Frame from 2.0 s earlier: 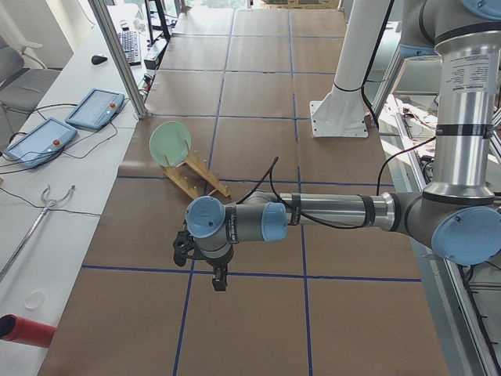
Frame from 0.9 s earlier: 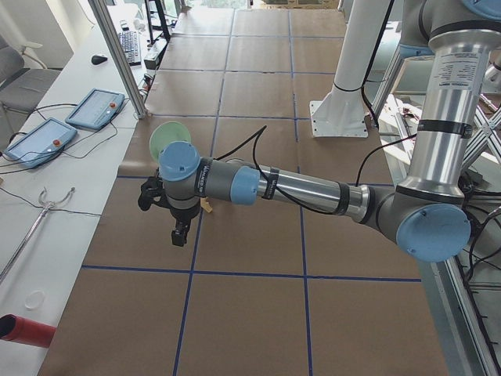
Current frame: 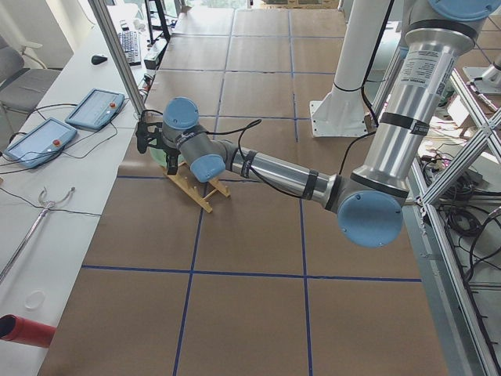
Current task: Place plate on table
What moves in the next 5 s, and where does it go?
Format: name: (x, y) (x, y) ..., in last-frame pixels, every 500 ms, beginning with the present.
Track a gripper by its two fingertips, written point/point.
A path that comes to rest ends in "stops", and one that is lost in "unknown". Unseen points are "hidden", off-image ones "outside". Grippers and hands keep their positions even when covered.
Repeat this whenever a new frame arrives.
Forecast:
robot's left gripper: (170, 171)/(170, 146) (176, 145)/(171, 121) (175, 132)/(166, 110) (172, 135)/(163, 116) (169, 135)/(163, 120) (167, 132)/(164, 123) (166, 130)/(163, 122) (166, 129)/(163, 123) (164, 126)/(164, 125) stops

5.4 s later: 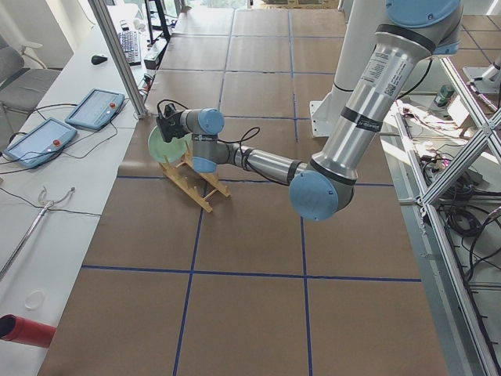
light green plate: (168, 142) (168, 140) (167, 138) (167, 136) (166, 128) (164, 116) (168, 94) (183, 90) (202, 93) (224, 109) (231, 123)
robot's left gripper: (164, 123)/(164, 122) (167, 123)/(166, 122) (165, 120)/(165, 119) (163, 117)/(162, 117) (160, 110)/(160, 109) (160, 97)/(160, 96) (161, 70)/(161, 69) (175, 59)/(175, 58) (200, 70)/(200, 70) (228, 94)/(228, 94) (246, 116)/(246, 116)

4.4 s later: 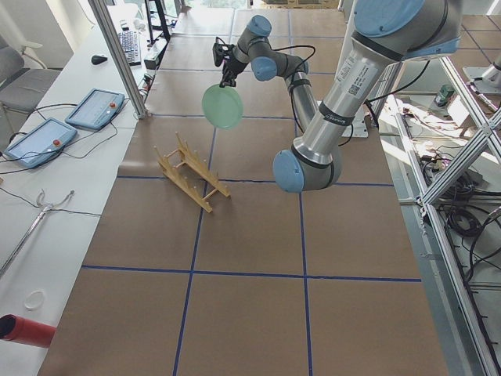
light green plate: (222, 107) (229, 120) (236, 134) (242, 145) stops
robot's left gripper: (221, 88)/(221, 87) (244, 112)/(244, 112) (248, 123)/(249, 123) (248, 125)/(250, 121) (247, 115)/(253, 105) (230, 107)/(235, 94) (198, 128)/(208, 113) (194, 190)/(202, 169) (211, 259)/(216, 231) (221, 278)/(224, 248) (219, 279)/(222, 250)

